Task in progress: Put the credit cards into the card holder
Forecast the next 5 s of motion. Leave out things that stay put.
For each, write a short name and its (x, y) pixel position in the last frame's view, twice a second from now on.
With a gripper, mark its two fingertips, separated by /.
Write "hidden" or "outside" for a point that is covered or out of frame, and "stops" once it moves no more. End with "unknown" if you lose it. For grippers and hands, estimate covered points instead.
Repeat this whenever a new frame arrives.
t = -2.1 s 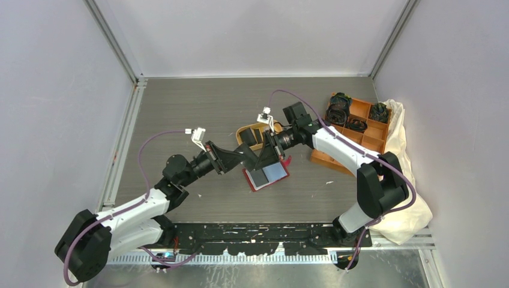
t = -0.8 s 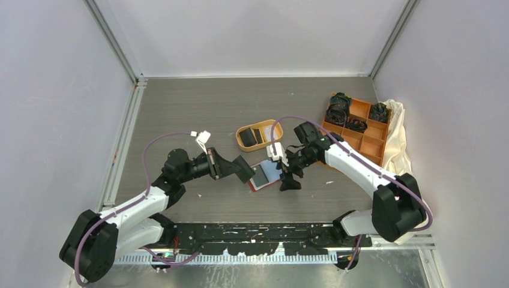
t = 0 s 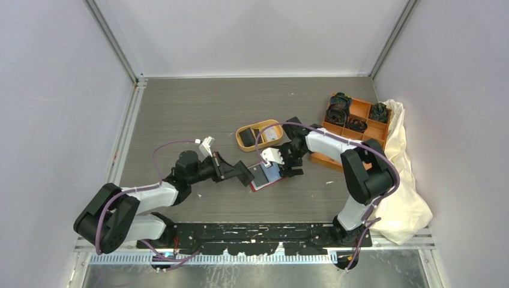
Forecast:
red card holder: (266, 174) (265, 176) (262, 178) (258, 181) stops
black credit card: (243, 173) (250, 173) (250, 175) (249, 178) (249, 180) (249, 182) (251, 181) (252, 181) stops
robot's left gripper: (241, 172)/(242, 171) (247, 171)/(247, 170) (250, 172)/(250, 172) (248, 176)/(248, 175) (245, 180)/(246, 179) (247, 181)/(248, 181) (250, 180)/(250, 180) (252, 180)/(252, 180) (252, 180)/(253, 180) (254, 179)/(255, 179) (255, 180)/(256, 178)
robot's right gripper: (289, 176)/(283, 160) (288, 174)/(283, 161) (284, 179)/(277, 167) (282, 181)/(276, 170) (282, 181)/(275, 170) (281, 181)/(275, 170) (281, 181)/(275, 171) (281, 181)/(275, 171) (281, 181)/(275, 171) (280, 182)/(275, 172) (282, 181)/(275, 165)

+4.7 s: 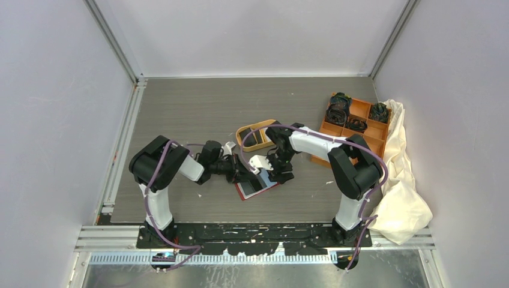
robot's left gripper: (254, 180)/(255, 178) (255, 180)/(256, 178) (255, 180)/(257, 178) (256, 180)/(257, 178) (256, 179)/(257, 177) (254, 178)/(257, 175) (244, 166)/(248, 165) (220, 167)/(235, 164) (216, 176)/(227, 173) (221, 181)/(228, 178) (224, 186)/(230, 183)
robot's right gripper: (281, 183)/(274, 171) (281, 178)/(274, 162) (247, 187)/(246, 185) (246, 188)/(246, 186) (255, 183)/(255, 181) (261, 179)/(260, 176) (266, 169)/(267, 159) (265, 165)/(270, 162) (264, 173)/(270, 170) stops

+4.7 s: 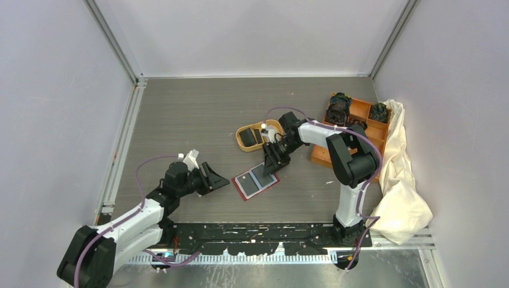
robot's left gripper: (222, 184)/(228, 181) (225, 187)/(231, 184) (226, 188)/(232, 184) (227, 188)/(232, 185) (227, 190)/(233, 187) (229, 190)/(236, 186) (234, 185)/(240, 181) (241, 178)/(246, 174) (239, 177)/(245, 174) (237, 174)/(240, 173) (248, 174)/(251, 172)
robot's right gripper: (264, 175)/(270, 173) (263, 176)/(268, 175) (262, 175)/(268, 174) (261, 174)/(267, 173) (261, 172)/(267, 172) (261, 172)/(267, 172) (261, 171)/(266, 172) (261, 168)/(266, 170) stops

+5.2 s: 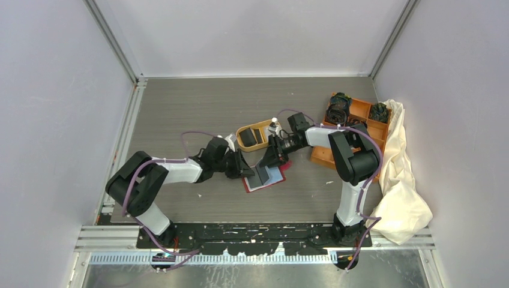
robot's right gripper: (260, 166)/(263, 168) (259, 167)/(262, 169) (258, 169)/(262, 171) (258, 171)/(261, 172) (264, 172)/(269, 165) (266, 191)/(266, 170) (263, 184)/(266, 164) (263, 183)/(267, 164) (264, 180)/(269, 162) stops

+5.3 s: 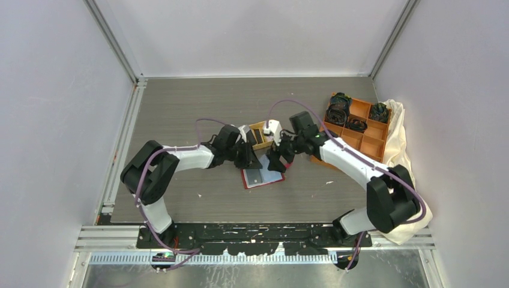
robot's left gripper: (260, 168)/(262, 167) (267, 167)/(272, 166) (269, 162)/(274, 161) (247, 114)/(259, 111) (234, 95)/(246, 84) (231, 93)/(245, 84) (219, 117)/(228, 108) (225, 117)/(232, 115) (226, 132)/(232, 131) (230, 134)/(235, 133) (231, 136)/(237, 135)
robot's right gripper: (269, 168)/(275, 152) (277, 159)/(286, 142) (283, 138)/(298, 124) (270, 122)/(283, 117) (263, 124)/(274, 122) (256, 125)/(267, 124) (258, 128)/(268, 129) (255, 134)/(265, 134) (253, 133)/(261, 134) (252, 130)/(256, 133) (252, 132)/(256, 134)

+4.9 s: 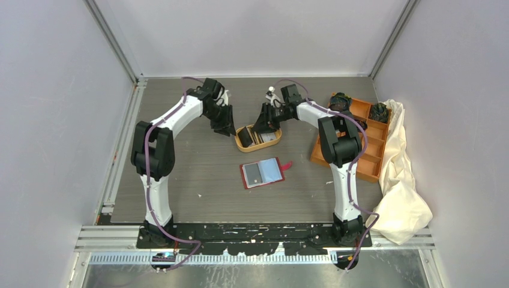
yellow oval tray: (258, 137) (254, 139) (252, 140) (251, 140) (249, 141) stops
black credit card: (245, 138) (241, 141) (238, 141) (237, 141) stops
robot's right gripper: (251, 131)/(255, 133) (248, 135)/(252, 138) (245, 134)/(248, 136) (240, 139)/(246, 143) (237, 143)/(244, 146) (239, 142)/(244, 144) (241, 139)/(246, 142) (242, 141)/(246, 143) (245, 140)/(248, 142) stops

